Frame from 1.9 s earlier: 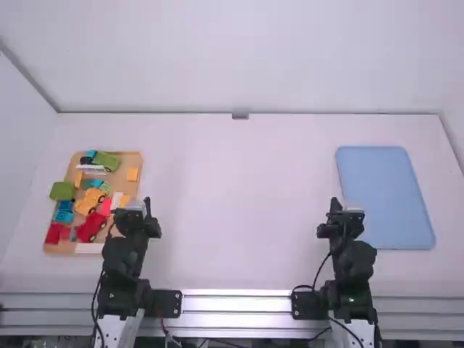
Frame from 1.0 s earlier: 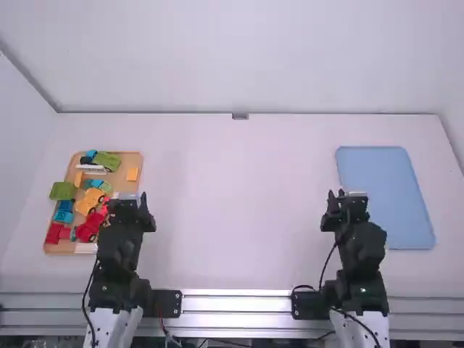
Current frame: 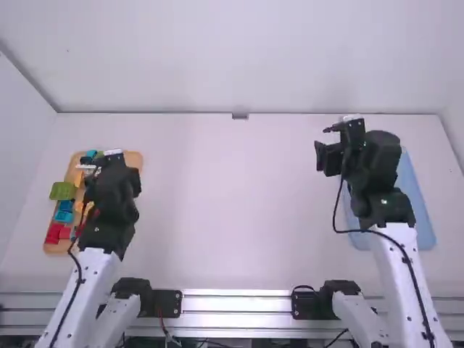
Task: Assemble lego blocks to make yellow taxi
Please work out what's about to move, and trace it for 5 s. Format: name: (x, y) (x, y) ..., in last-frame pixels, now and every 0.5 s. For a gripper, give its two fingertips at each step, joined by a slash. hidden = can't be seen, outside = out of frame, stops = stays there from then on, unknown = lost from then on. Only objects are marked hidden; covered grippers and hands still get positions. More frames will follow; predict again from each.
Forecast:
robot's left gripper: (93, 174)/(124, 169) (81, 172)/(117, 169) (42, 187)/(80, 173) (41, 188)/(76, 179) (61, 185)/(86, 191) (68, 195)/(91, 205) (75, 201)/(93, 209) (76, 203)/(96, 212) (76, 202)/(96, 211) (77, 204)/(96, 212) (77, 207)/(96, 215)
robot's right gripper: (316, 142)/(346, 135) (309, 126)/(343, 116) stops

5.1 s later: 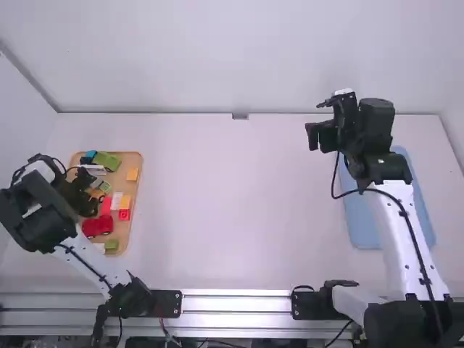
yellow wheeled car base: (90, 202) (90, 201) (92, 191) (109, 168) (183, 160) (241, 195) (241, 209) stops
robot's left gripper: (76, 206)/(95, 214) (78, 207)/(95, 214) (79, 205)/(92, 210) (88, 174)/(101, 180) (174, 154)/(180, 167) (234, 189)/(232, 204) (235, 200)/(236, 215) (229, 206)/(231, 222) (228, 195)/(227, 222) (214, 155)/(227, 180) (124, 133)/(154, 142)

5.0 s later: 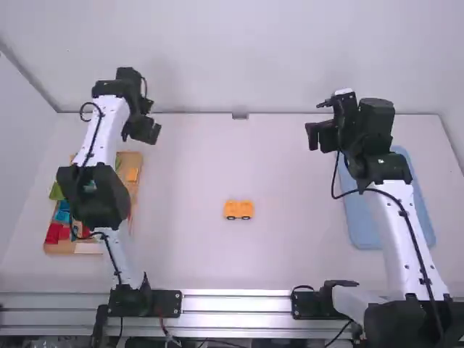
robot's left gripper: (124, 133)/(154, 142) (99, 143)/(129, 145) (113, 162)/(139, 169) (113, 167)/(139, 172) (110, 173)/(138, 172) (123, 171)/(139, 172) (123, 176)/(137, 175) (123, 179)/(137, 178) stops
robot's right gripper: (307, 125)/(341, 115) (307, 124)/(341, 114) (301, 119)/(335, 108) (301, 119)/(335, 108) (301, 119)/(335, 107) (301, 118)/(335, 108) stops

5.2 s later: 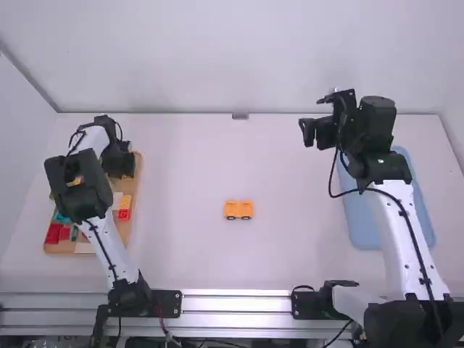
small yellow block: (128, 173) (163, 163) (199, 153) (221, 148) (223, 151) (224, 150) (224, 146) (245, 148) (263, 171) (270, 203) (272, 210)
robot's left gripper: (124, 177)/(132, 177) (124, 143)/(133, 143) (196, 144)/(202, 150) (223, 148)/(226, 156) (225, 152)/(227, 159) (225, 152)/(227, 159) (222, 144)/(230, 169) (207, 151)/(225, 167) (197, 144)/(218, 158) (194, 146)/(216, 159) (193, 144)/(216, 157)
robot's right gripper: (300, 120)/(334, 111) (274, 111)/(301, 93) (236, 128)/(251, 110) (228, 153)/(228, 131) (226, 157)/(223, 140) (222, 155)/(221, 146) (221, 154)/(220, 147) (242, 134)/(246, 131) (269, 181)/(274, 176) (267, 209)/(269, 203) (267, 210)/(268, 204)

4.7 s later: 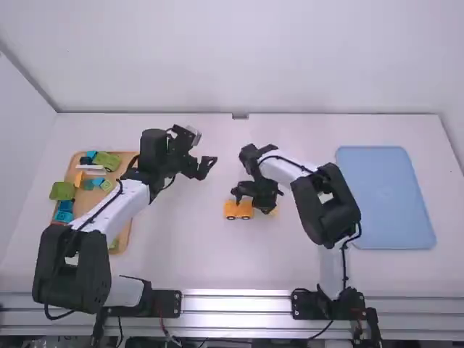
robot's left gripper: (193, 145)/(216, 159) (193, 144)/(216, 158) (193, 145)/(216, 159) (193, 145)/(216, 159) (193, 145)/(215, 159) (193, 145)/(215, 159) (207, 153)/(222, 176) (225, 174)/(228, 202) (227, 178)/(229, 206) stops
robot's right gripper: (266, 210)/(267, 204) (266, 211)/(267, 204) (266, 213)/(268, 203) (267, 219)/(272, 195) (259, 198)/(264, 170) (276, 188)/(283, 160) (267, 209)/(272, 181) (270, 216)/(277, 189) (268, 223)/(274, 198) (269, 220)/(272, 203) (271, 215)/(271, 208)

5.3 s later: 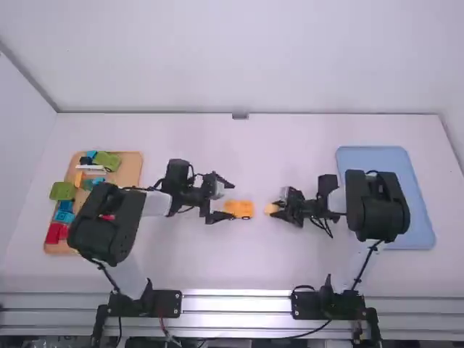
small yellow block: (272, 210) (265, 206) (255, 205) (251, 205) (249, 206) (247, 207) stops
robot's left gripper: (234, 186)/(235, 215) (235, 195)/(237, 221) (234, 197)/(235, 219) (235, 200)/(235, 216) stops
robot's right gripper: (271, 212)/(272, 206) (265, 210)/(265, 202) (253, 209)/(253, 201) (250, 207)/(250, 199) (250, 209)/(250, 202) (248, 211)/(248, 204) (246, 212)/(247, 200) (247, 210)/(247, 195) (250, 204)/(250, 204) (246, 203)/(246, 203) (245, 205)/(245, 205)

